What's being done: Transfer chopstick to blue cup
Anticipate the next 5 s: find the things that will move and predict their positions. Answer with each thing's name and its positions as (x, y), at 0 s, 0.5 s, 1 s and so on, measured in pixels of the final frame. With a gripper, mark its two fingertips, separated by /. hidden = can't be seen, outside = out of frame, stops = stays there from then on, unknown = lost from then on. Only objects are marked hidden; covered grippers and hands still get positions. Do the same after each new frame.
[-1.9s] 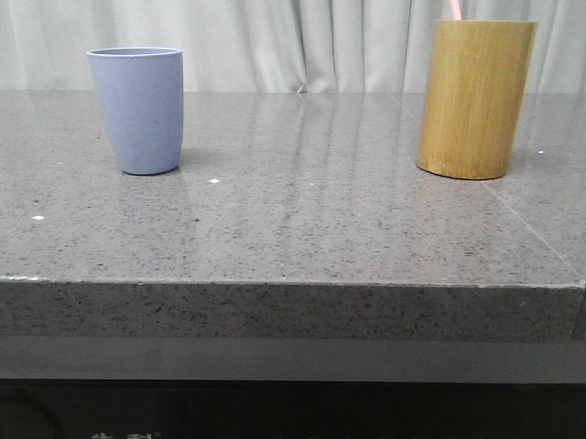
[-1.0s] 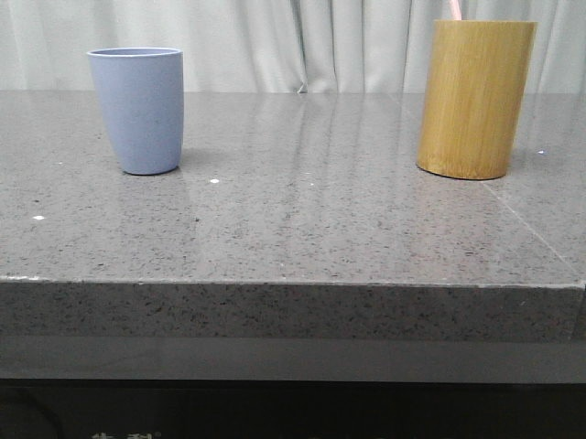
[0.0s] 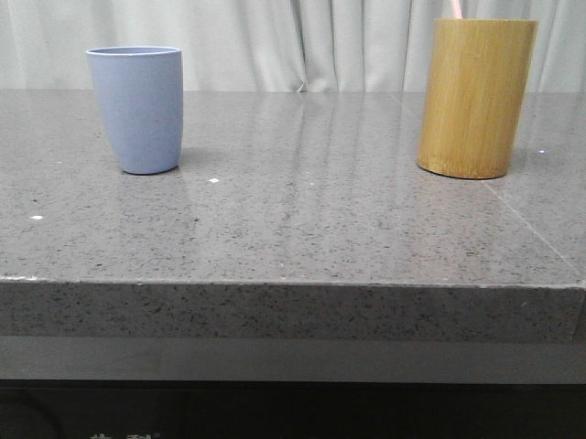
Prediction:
blue cup: (138, 110) (138, 110) (138, 110) (138, 110) (138, 110) (138, 110) (193, 97) (290, 74) (348, 89) (357, 103) (360, 108)
left gripper: outside outside outside outside (25, 38)/(125, 43) (50, 69)/(123, 70) (131, 77)/(173, 75) (240, 52)/(262, 50) (304, 67)/(317, 66) outside outside

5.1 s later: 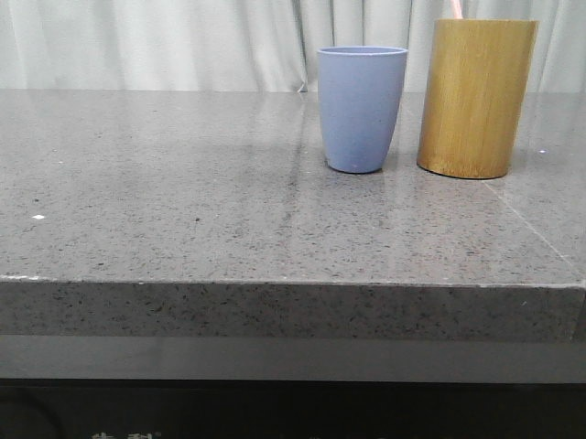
pink chopstick: (463, 51) (463, 51) (463, 51) (463, 51) (463, 51) (464, 50) (473, 35) (483, 2) (386, 12) (354, 44) (340, 52)

